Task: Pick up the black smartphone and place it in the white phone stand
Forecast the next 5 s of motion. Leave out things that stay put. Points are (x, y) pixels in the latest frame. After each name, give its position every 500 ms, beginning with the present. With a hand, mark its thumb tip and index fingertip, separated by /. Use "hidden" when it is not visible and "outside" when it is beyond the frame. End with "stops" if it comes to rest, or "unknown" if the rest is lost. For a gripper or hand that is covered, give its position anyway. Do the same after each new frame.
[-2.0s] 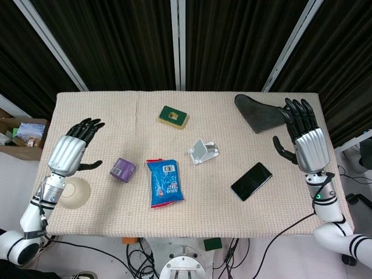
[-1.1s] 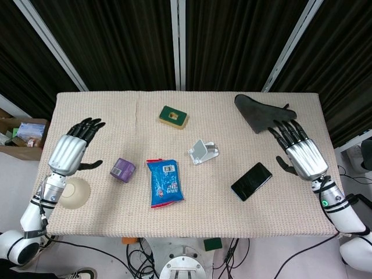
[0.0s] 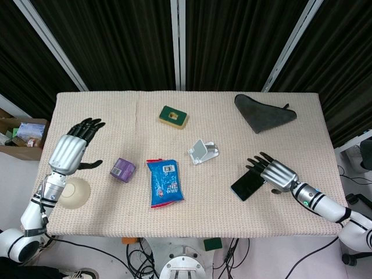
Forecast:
black smartphone: (252, 181) (252, 181) (252, 181) (251, 183) (250, 184) (249, 183) (250, 176) (244, 151) (225, 141) (213, 138) (213, 136)
left robot hand: (102, 161)/(105, 123) (101, 160)/(104, 123) (101, 161)/(103, 123) (101, 161)/(103, 124) (101, 161)/(104, 124) (101, 162)/(103, 124) (99, 161)/(101, 123) (96, 161)/(96, 123) (92, 162)/(92, 124) (89, 162)/(88, 124) (87, 162)/(86, 124)
right robot hand: (272, 191)/(246, 166) (266, 187)/(243, 164) (267, 187)/(248, 167) (266, 187)/(251, 169) (264, 188)/(251, 170) (263, 187)/(251, 169) (264, 180)/(253, 162) (261, 156)/(248, 136) (237, 144)/(219, 128) (220, 141)/(201, 128) (220, 142)/(200, 129)

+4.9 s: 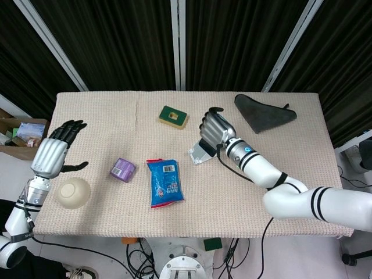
black smartphone: (213, 135) (212, 138) (210, 141) (208, 143) (206, 144) stops
left robot hand: (88, 162)/(87, 124) (84, 163)/(82, 124) (82, 163)/(80, 124) (81, 163)/(79, 125) (80, 163)/(77, 125) (77, 162)/(74, 124) (76, 162)/(73, 124) stops
right robot hand: (220, 141)/(201, 128) (221, 145)/(197, 132) (220, 148)/(195, 136) (218, 150)/(194, 138) (216, 151)/(192, 139) (214, 153)/(192, 140) (214, 154)/(192, 141) (214, 154)/(191, 141) (214, 154)/(192, 140) (215, 153)/(189, 137) (213, 153)/(182, 133)

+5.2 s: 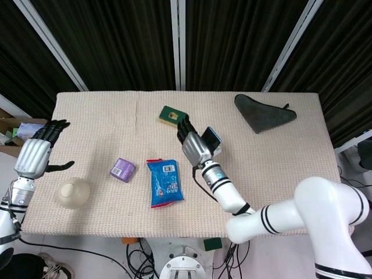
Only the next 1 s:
left robot hand: (74, 162)/(70, 123) (74, 163)/(70, 124) (65, 170)/(60, 132)
right robot hand: (211, 153)/(178, 131) (245, 146)/(233, 115) (301, 168)/(294, 135)

